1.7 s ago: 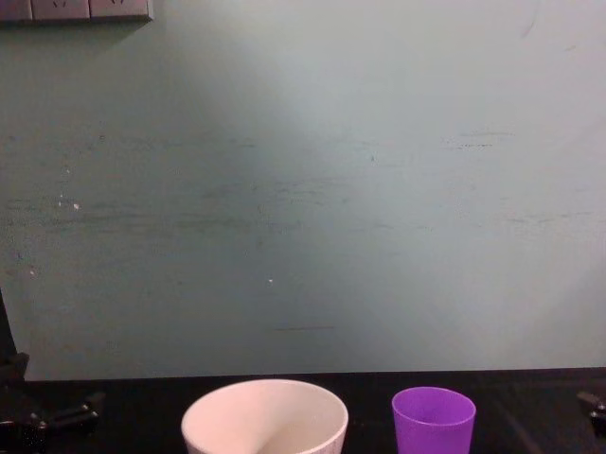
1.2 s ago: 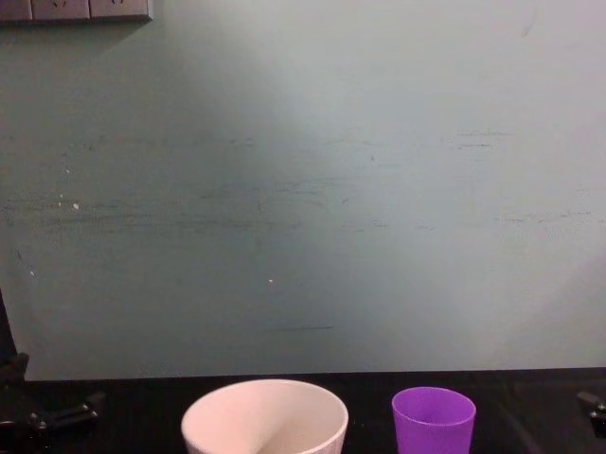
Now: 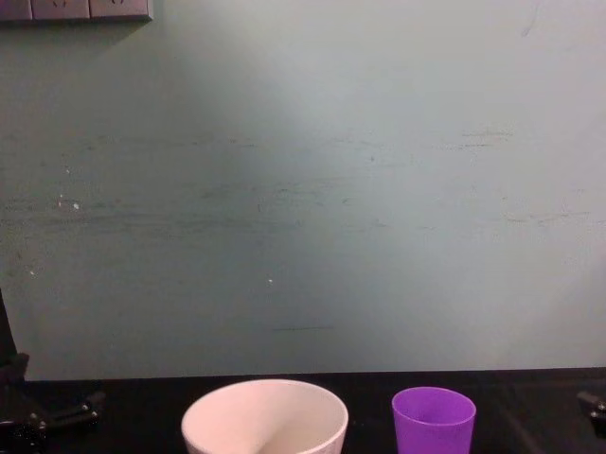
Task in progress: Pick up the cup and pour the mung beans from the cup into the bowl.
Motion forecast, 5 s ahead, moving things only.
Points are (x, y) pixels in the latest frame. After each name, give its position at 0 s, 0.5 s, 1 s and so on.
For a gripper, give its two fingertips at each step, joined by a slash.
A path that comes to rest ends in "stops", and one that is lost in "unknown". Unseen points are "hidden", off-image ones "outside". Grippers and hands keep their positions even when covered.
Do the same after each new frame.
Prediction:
purple plastic cup: (433, 448) (433, 448) (433, 448) (433, 448) (433, 448) (433, 448) (433, 448) (433, 448) (433, 448) (443, 410) (453, 372)
robot's right gripper: (582, 402)/outside (582, 402)/outside (582, 402)/outside (593, 419)/outside outside/(590, 421) outside/(516, 418) (414, 448)/(477, 410) (390, 445)/(453, 414) (386, 445)/(441, 418) (395, 426)/(441, 404) (414, 345)/(459, 327)

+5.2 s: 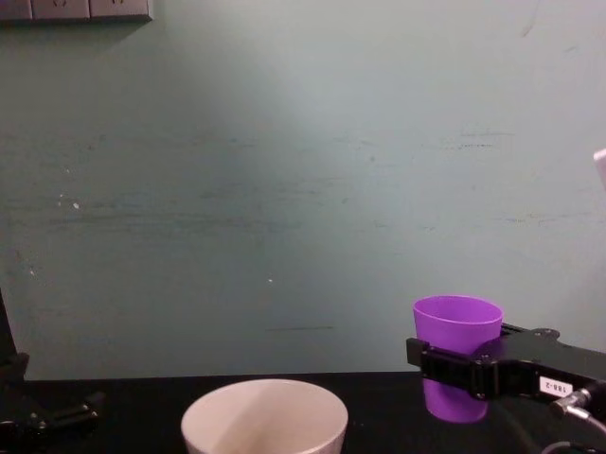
purple plastic cup: (457, 357) (457, 359) (456, 359) (456, 359) (456, 359) (456, 359) (456, 359) (456, 359) (456, 359) (434, 344) (399, 336)
robot's right gripper: (414, 347)/(459, 329) (413, 350)/(459, 331) (413, 350)/(459, 332) (413, 350)/(459, 332) (413, 350)/(459, 332) (413, 350)/(459, 332) (413, 350)/(459, 332) (413, 350)/(459, 332) (413, 350)/(459, 332) (390, 342)/(436, 315) (349, 332)/(391, 292)

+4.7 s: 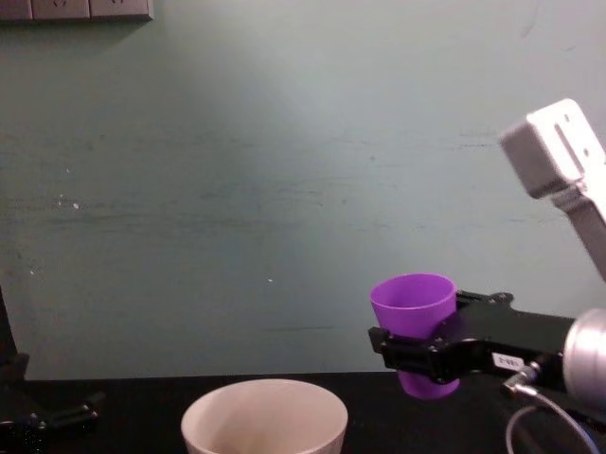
purple plastic cup: (419, 334) (385, 337) (351, 340) (326, 344) (319, 345) (317, 345) (315, 346) stops
robot's right gripper: (376, 335)/(421, 304) (337, 335)/(375, 290) (313, 360)/(339, 302) (301, 375)/(315, 311) (301, 377)/(303, 312) (303, 385)/(297, 319) (305, 386)/(294, 321) (307, 386)/(293, 322) (302, 385)/(287, 321) stops

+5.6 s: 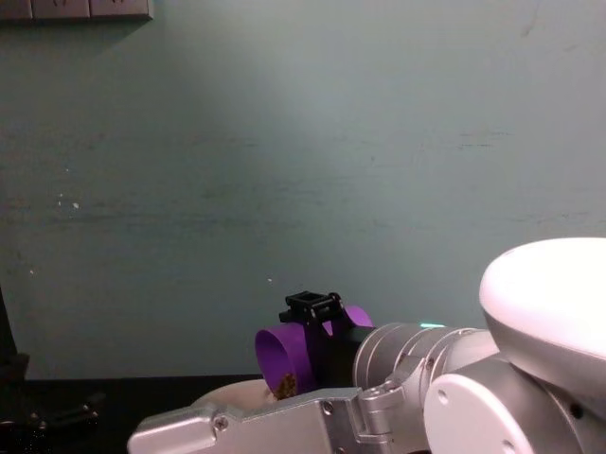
purple plastic cup: (311, 348) (312, 349) (308, 355) (303, 356) (298, 352) (299, 341) (326, 298) (361, 264) (421, 267) (437, 364) (438, 398)
mung beans: (286, 387) (287, 390) (276, 409) (272, 426) (274, 441) (275, 452) stops
robot's right gripper: (304, 386)/(286, 322) (307, 385)/(287, 323) (305, 391)/(279, 331) (307, 391)/(275, 334) (304, 379)/(264, 329) (301, 378)/(256, 332) (304, 336)/(282, 274) (330, 286)/(347, 221) (381, 279)/(426, 242) (396, 357)/(443, 339) (397, 389)/(443, 370)

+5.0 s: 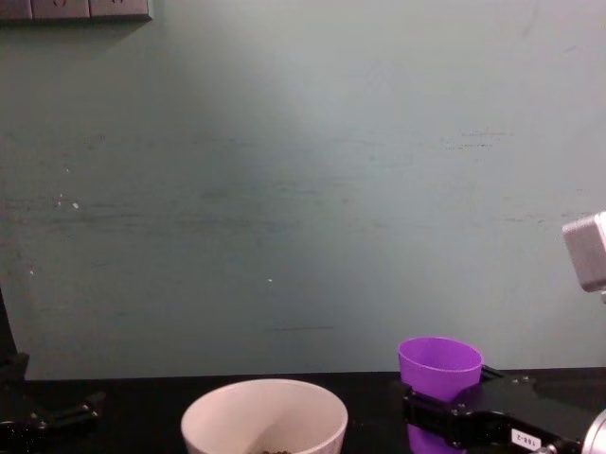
purple plastic cup: (438, 398) (439, 414) (441, 428) (443, 430) (437, 434) (437, 439) stops
robot's right gripper: (397, 389)/(443, 370) (402, 416)/(447, 392) (404, 424)/(449, 398) (404, 421)/(448, 399) (396, 428)/(439, 405) (388, 433)/(448, 403) (403, 371)/(467, 343) (478, 330)/(551, 307) (535, 375)/outside (536, 381)/outside (536, 380)/outside

